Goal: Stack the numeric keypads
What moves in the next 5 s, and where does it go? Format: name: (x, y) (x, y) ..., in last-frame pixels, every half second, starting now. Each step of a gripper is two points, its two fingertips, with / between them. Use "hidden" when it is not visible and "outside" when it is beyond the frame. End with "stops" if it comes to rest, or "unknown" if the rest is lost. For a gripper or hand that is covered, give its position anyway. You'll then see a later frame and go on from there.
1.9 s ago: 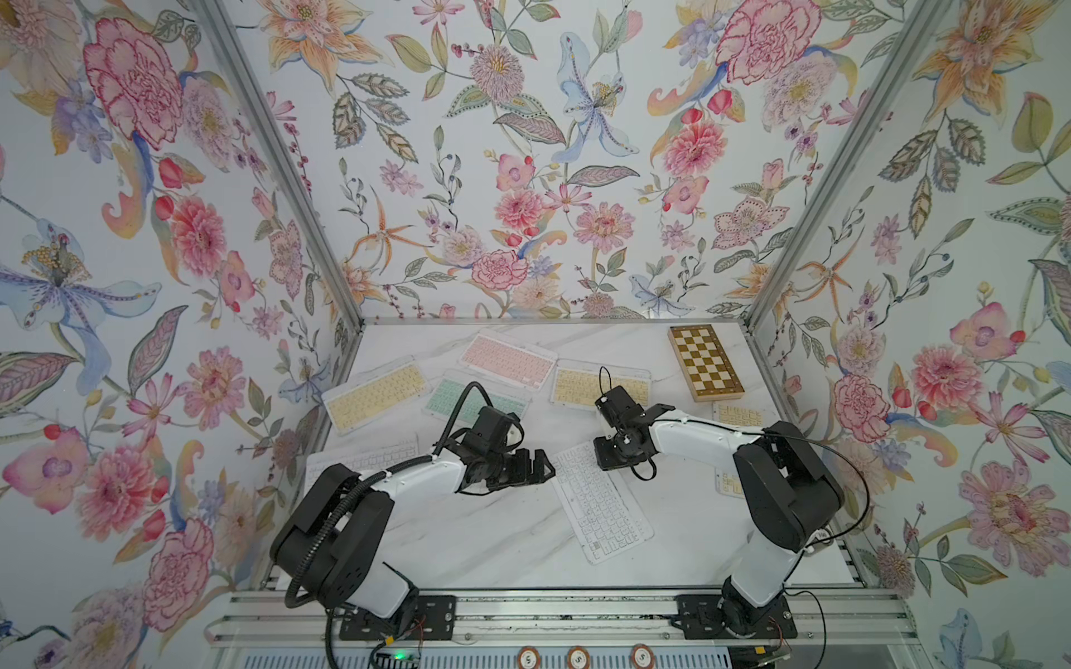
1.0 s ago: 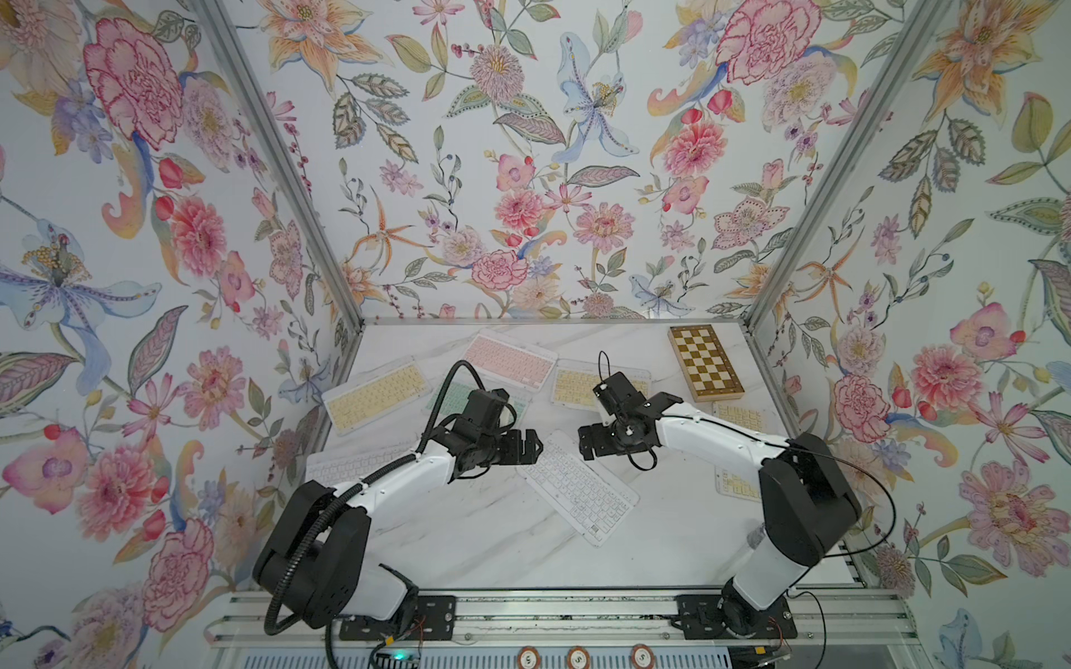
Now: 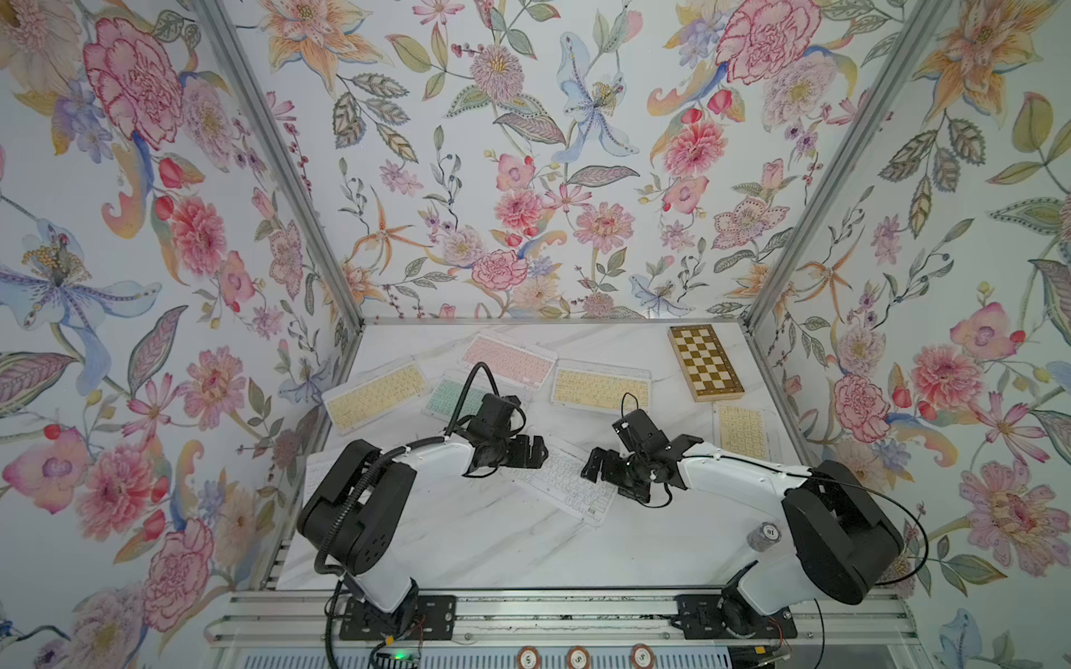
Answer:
white keyboard: (562, 478) (565, 464) (567, 458) stops
robot's right gripper: (583, 475)/(619, 491) (588, 441)/(619, 459) (610, 430)/(637, 448) (612, 425)/(630, 446) (615, 422)/(629, 444) (616, 419)/(629, 441) (616, 420)/(628, 441) stops

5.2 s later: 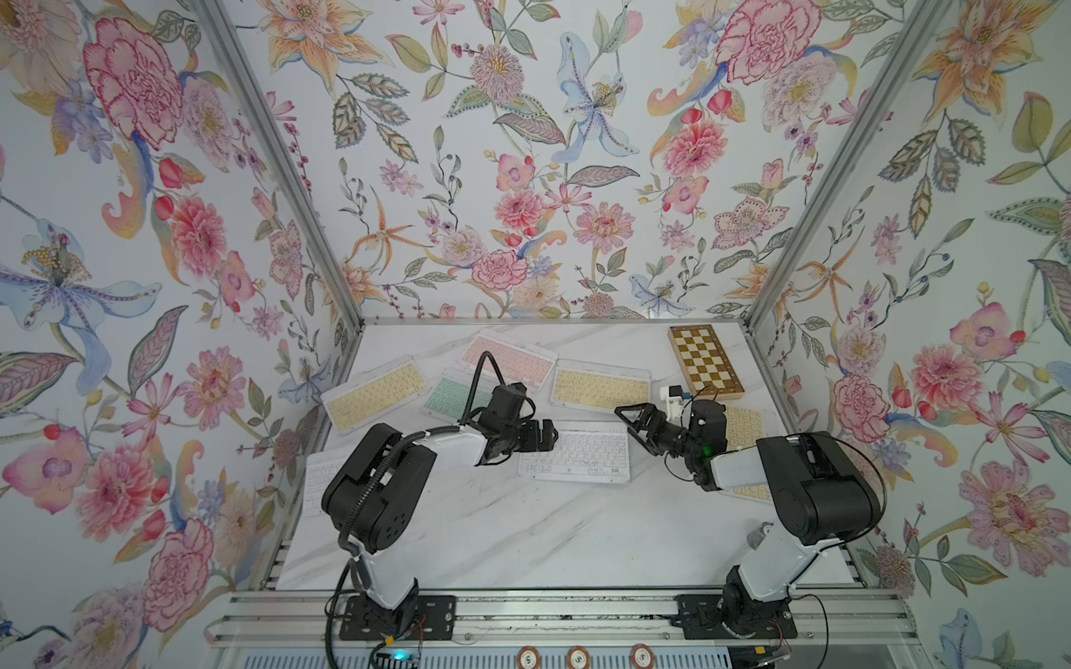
white keyboard: (574, 452) (579, 440) (582, 433) (592, 455) (592, 455) (592, 455) (592, 455) (592, 453) (591, 450) (587, 433) (578, 426)
robot's left gripper: (523, 439)/(558, 437) (527, 437)/(558, 428) (526, 437)/(553, 421) (535, 437)/(560, 421) (531, 439)/(559, 425) (534, 434)/(565, 424) (539, 432)/(569, 422) (539, 431)/(570, 422) (539, 429)/(569, 420) (534, 430)/(560, 414) (527, 431)/(550, 411)
robot's right gripper: (616, 411)/(627, 429) (616, 387)/(628, 406) (614, 368)/(620, 391) (590, 373)/(591, 395) (631, 387)/(647, 411) (629, 419)/(650, 441) (631, 413)/(647, 434) (630, 414)/(644, 434) (631, 407)/(642, 425) (622, 376)/(632, 394) (619, 358)/(619, 380)

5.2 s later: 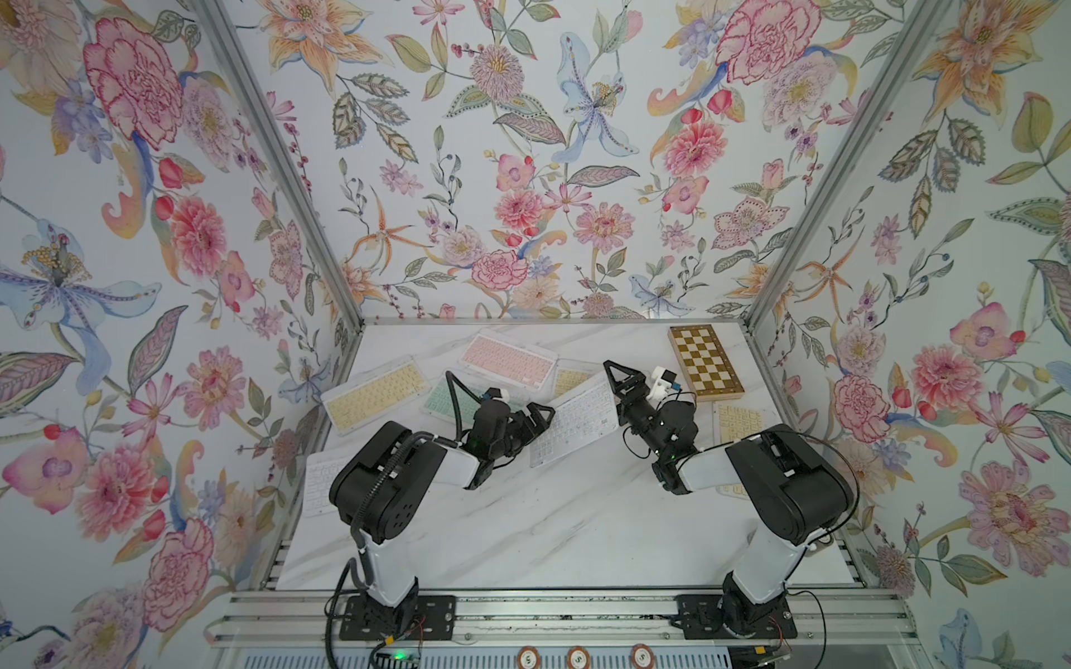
white keyboard: (574, 423) (567, 426) (556, 432) (552, 432) (545, 432) (546, 426) (560, 416) (604, 388) (608, 379) stops
robot's left gripper: (531, 431)/(553, 411) (540, 430)/(561, 411) (540, 428)/(561, 409) (538, 428)/(558, 409) (537, 428)/(557, 409) (535, 427)/(555, 408) (527, 409)/(548, 390) (536, 363)/(562, 350) (542, 367)/(569, 355) (544, 373)/(571, 361) (547, 376)/(574, 364)
robot's right gripper: (607, 363)/(604, 385) (590, 369)/(593, 398) (573, 384)/(585, 413) (571, 389)/(581, 414) (574, 389)/(581, 405) (572, 389)/(579, 399) (597, 401)/(598, 402) (652, 372)/(652, 373) (650, 365)/(651, 366) stops

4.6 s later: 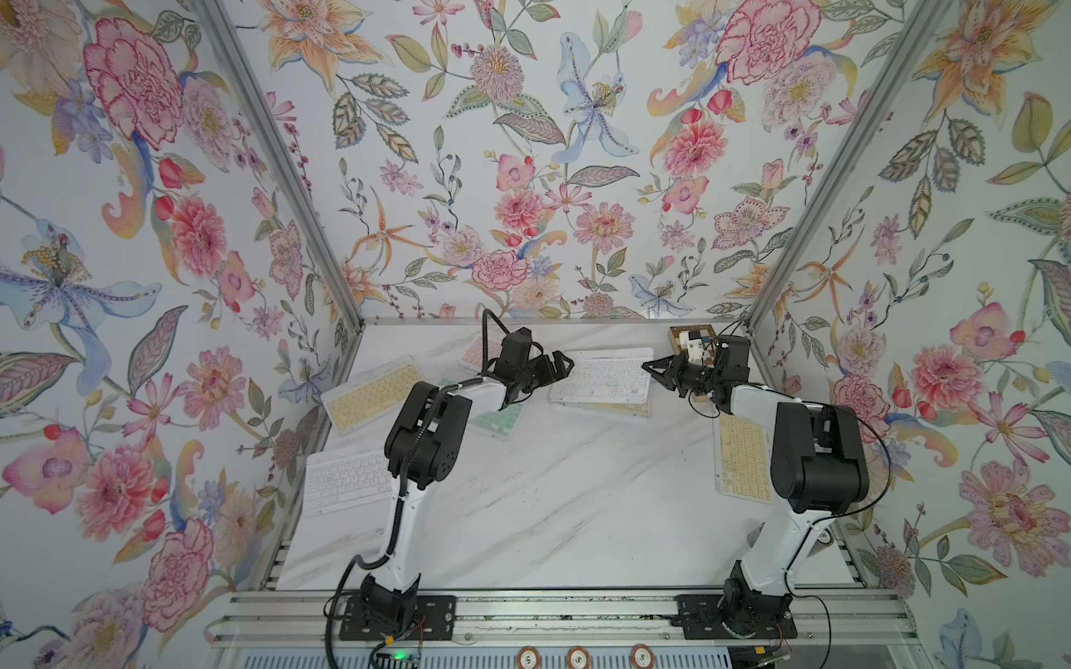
robot's left gripper: (544, 374)/(571, 362) (547, 376)/(574, 364) (551, 380)/(578, 369) (551, 381)/(579, 370) (554, 383)/(582, 373) (554, 384)/(582, 374) (554, 386)/(582, 375) (554, 388)/(583, 378) (516, 378)/(551, 373) (422, 359)/(459, 354) (434, 372)/(469, 370)
robot's right gripper: (643, 365)/(644, 367) (643, 364)/(645, 367) (640, 368)/(643, 374) (640, 368)/(645, 376) (643, 367)/(650, 378) (644, 371)/(654, 384) (640, 375)/(655, 389) (627, 380)/(652, 396) (631, 375)/(659, 391) (526, 423)/(557, 427) (503, 418)/(533, 424)

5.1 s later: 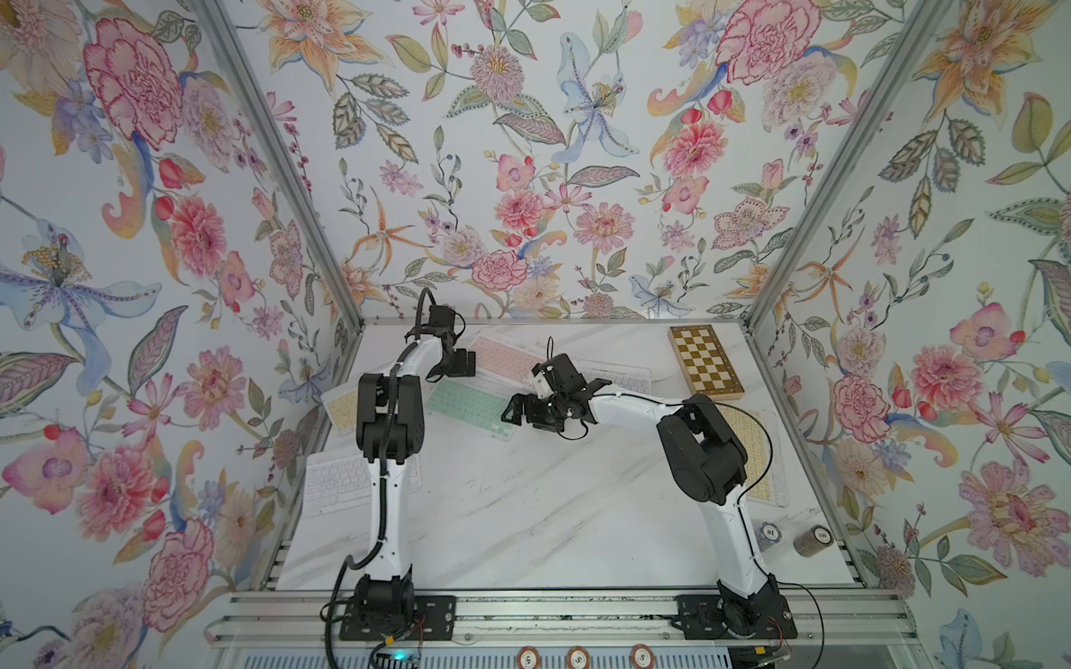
mint green keyboard: (475, 406) (479, 410) (490, 419) (501, 429) (511, 437) (515, 438) (528, 446) (561, 458) stops
robot's left gripper: (435, 373)/(470, 371) (443, 384)/(477, 380) (446, 396)/(480, 390) (453, 406)/(488, 400) (469, 417)/(503, 412) (469, 417)/(503, 409) (485, 419)/(519, 413) (516, 426)/(549, 422) stops
robot's right gripper: (502, 418)/(533, 424) (500, 419)/(530, 427) (504, 426)/(534, 434) (516, 439)/(546, 448) (538, 450)/(569, 460) (542, 432)/(571, 443) (549, 446)/(577, 460) (597, 433)/(617, 456) (609, 423)/(624, 448) (608, 419)/(620, 445) (603, 419)/(614, 443)

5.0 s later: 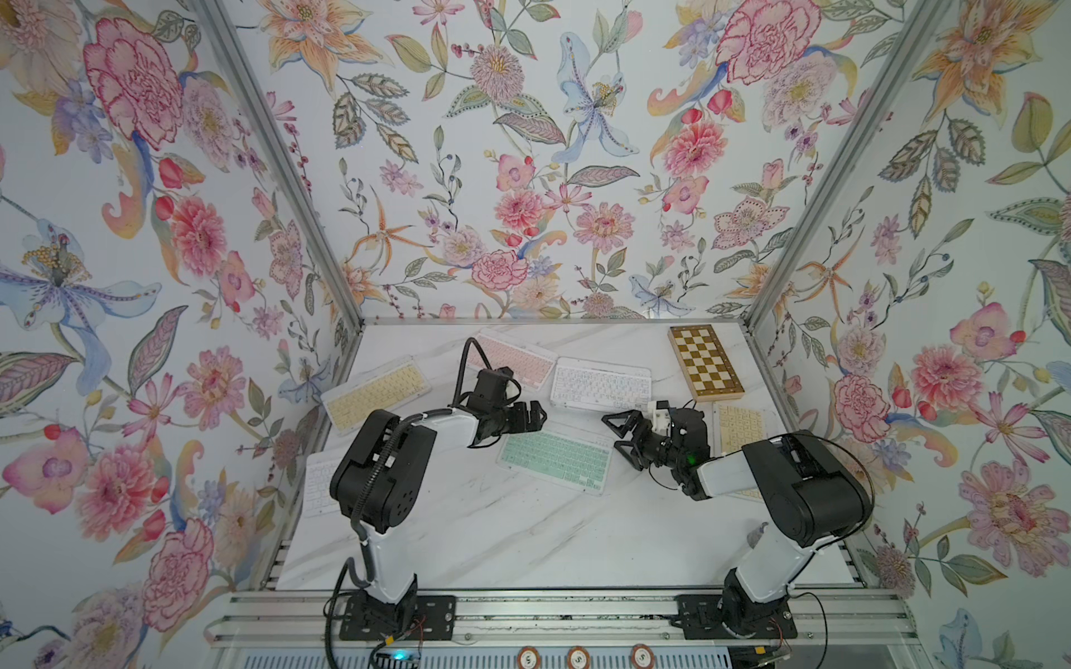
mint green keyboard: (556, 457) (555, 447) (559, 428) (550, 434) (544, 438) (538, 437) (539, 432) (559, 414) (601, 376) stops
robot's left gripper: (514, 423)/(547, 419) (511, 420)/(541, 411) (517, 426)/(535, 403) (533, 425)/(545, 401) (532, 428)/(544, 403) (532, 429)/(544, 405) (528, 428)/(540, 403) (525, 372)/(543, 351) (530, 349)/(556, 335) (546, 353)/(571, 341) (552, 369)/(577, 356)
robot's right gripper: (603, 419)/(614, 443) (599, 405)/(610, 427) (588, 349)/(594, 368) (563, 374)/(571, 399) (563, 384)/(576, 412) (562, 396)/(572, 410) (565, 400)/(570, 405) (601, 384)/(603, 386) (646, 351)/(647, 352) (643, 358)/(644, 359) (643, 362)/(643, 364)

